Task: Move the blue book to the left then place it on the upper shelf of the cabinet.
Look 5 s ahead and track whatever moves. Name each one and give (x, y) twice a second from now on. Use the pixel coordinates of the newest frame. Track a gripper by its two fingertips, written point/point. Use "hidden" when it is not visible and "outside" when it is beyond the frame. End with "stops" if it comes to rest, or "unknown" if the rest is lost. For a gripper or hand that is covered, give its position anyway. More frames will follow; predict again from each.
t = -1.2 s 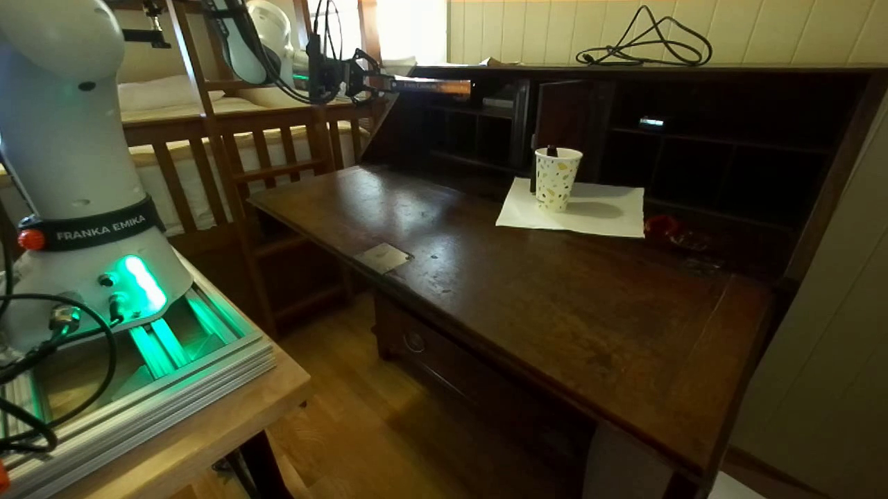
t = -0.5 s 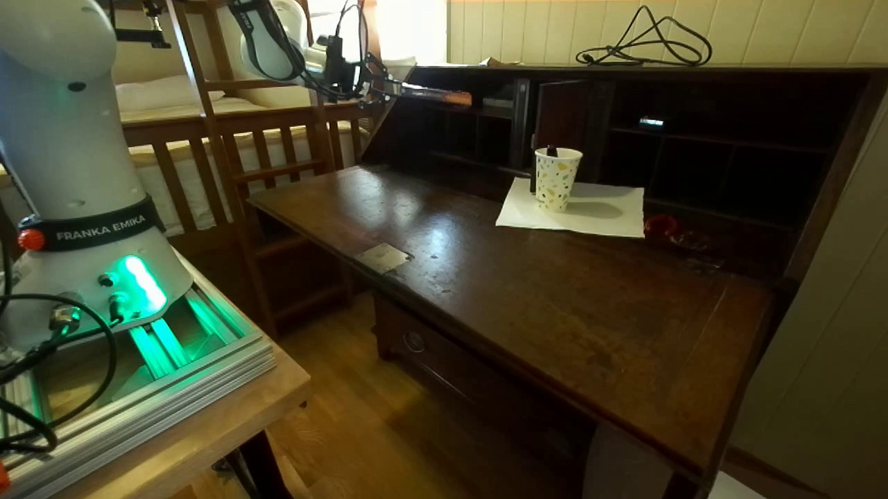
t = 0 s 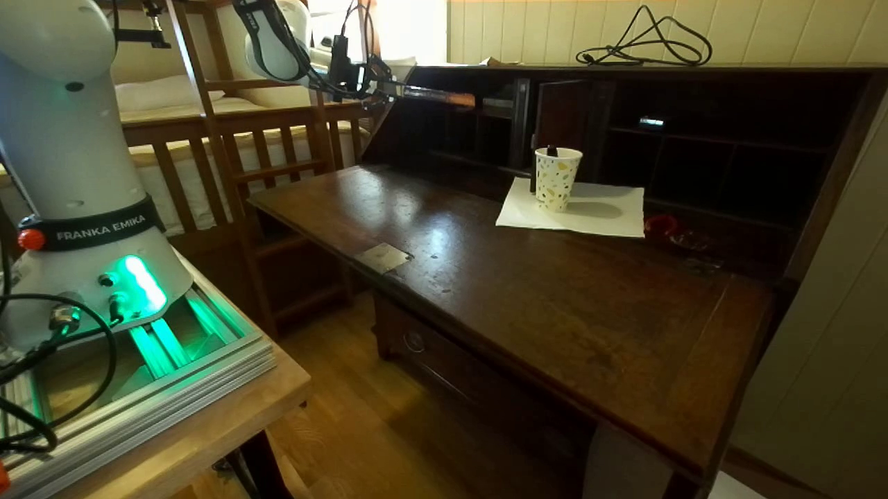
blue book: (437, 96) (434, 88) (432, 81) (427, 85) (432, 99) (440, 100) (442, 99) (443, 97) (447, 96) (460, 98) (464, 100)
gripper: (404, 85)/(402, 96) (405, 87)/(405, 97) (407, 71)/(407, 81) (394, 72)/(393, 82) (403, 90)/(401, 100) (412, 93)/(410, 103) (413, 90)/(412, 100) (412, 83)/(411, 92) (420, 85)/(418, 95) (433, 88)/(431, 97) (433, 95)/(429, 108)

